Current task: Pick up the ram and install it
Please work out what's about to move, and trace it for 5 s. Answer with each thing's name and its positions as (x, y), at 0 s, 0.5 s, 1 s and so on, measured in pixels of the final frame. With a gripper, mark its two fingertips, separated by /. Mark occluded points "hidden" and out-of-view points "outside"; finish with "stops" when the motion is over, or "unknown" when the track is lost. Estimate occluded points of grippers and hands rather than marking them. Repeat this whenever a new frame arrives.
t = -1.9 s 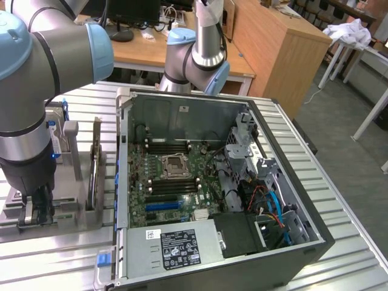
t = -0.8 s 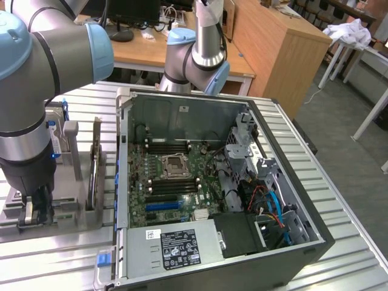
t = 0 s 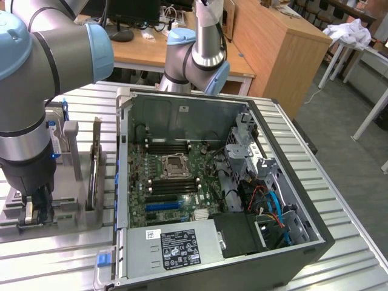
green RAM stick: (35, 221) (35, 220) (35, 219) (34, 218) (34, 217) (32, 212) (30, 207) (29, 203) (26, 197) (24, 190) (22, 183)
robot gripper: (43, 221)/(44, 219) (43, 220)/(43, 218) (43, 218)/(43, 216) (43, 217)/(43, 215) (42, 215)/(43, 213) (41, 210)/(42, 209) (40, 206)/(41, 204) (39, 201)/(39, 199) (37, 195)/(38, 193) (35, 188)/(35, 187) (32, 182)/(34, 180)

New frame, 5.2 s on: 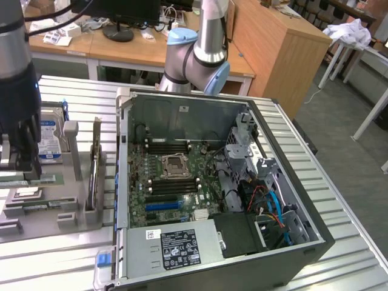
green RAM stick: (21, 181) (18, 174) (16, 168) (14, 162) (12, 156) (10, 151) (8, 145) (6, 138) (3, 132) (2, 127) (1, 124)
robot gripper: (32, 179)/(33, 177) (30, 173)/(31, 171) (27, 166)/(29, 165) (25, 160)/(27, 158) (24, 154)/(25, 152) (22, 148)/(23, 147) (20, 142)/(21, 140) (18, 135)/(19, 134) (16, 129)/(17, 127) (14, 124)/(15, 122) (13, 121)/(14, 119)

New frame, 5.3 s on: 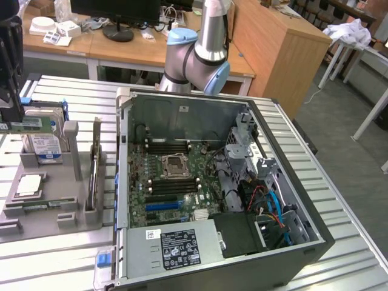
green RAM stick: (1, 124) (5, 124) (13, 124) (22, 124) (30, 125) (38, 125) (46, 125) (53, 125) (61, 126) (67, 126) (74, 126)
robot gripper: (13, 121)/(14, 119) (16, 121)/(18, 119) (25, 121)/(26, 120) (35, 122)/(36, 120) (43, 122)/(44, 120) (51, 123)/(52, 121) (60, 123)/(60, 121) (68, 124)/(68, 122) (75, 124)/(76, 122) (82, 124)/(82, 122) (89, 124)/(89, 122)

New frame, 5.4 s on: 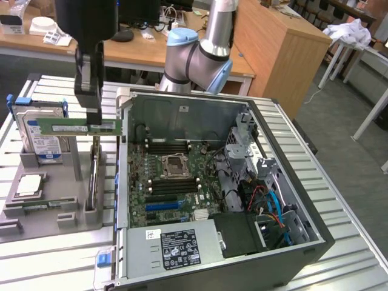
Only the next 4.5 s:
green RAM stick: (80, 127) (88, 127) (96, 127) (103, 128) (111, 128) (118, 128) (125, 128) (132, 129) (139, 129) (145, 129)
robot gripper: (94, 124)/(95, 122) (102, 125)/(103, 123) (110, 125)/(111, 123) (117, 125)/(118, 123) (124, 125)/(125, 124) (131, 126)/(132, 124) (138, 126)/(139, 124) (145, 126)/(146, 124) (152, 126)/(152, 125) (158, 127)/(159, 125)

